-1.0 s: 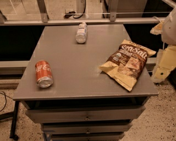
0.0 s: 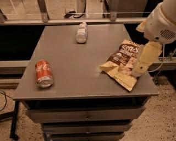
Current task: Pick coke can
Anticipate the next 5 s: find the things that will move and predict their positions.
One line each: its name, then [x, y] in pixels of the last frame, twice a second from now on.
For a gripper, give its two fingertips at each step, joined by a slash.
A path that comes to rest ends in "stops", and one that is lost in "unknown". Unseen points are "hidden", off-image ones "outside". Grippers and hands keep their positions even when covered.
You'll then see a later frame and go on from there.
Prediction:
robot gripper: [135, 75]/[137, 29] [118, 74]/[117, 30] [101, 72]/[98, 30] [86, 72]/[78, 32] [77, 73]/[58, 40] [68, 74]/[38, 47] [61, 74]/[22, 53] [59, 74]/[18, 61] [59, 72]/[23, 67] [53, 73]/[33, 69] [56, 74]/[38, 70]

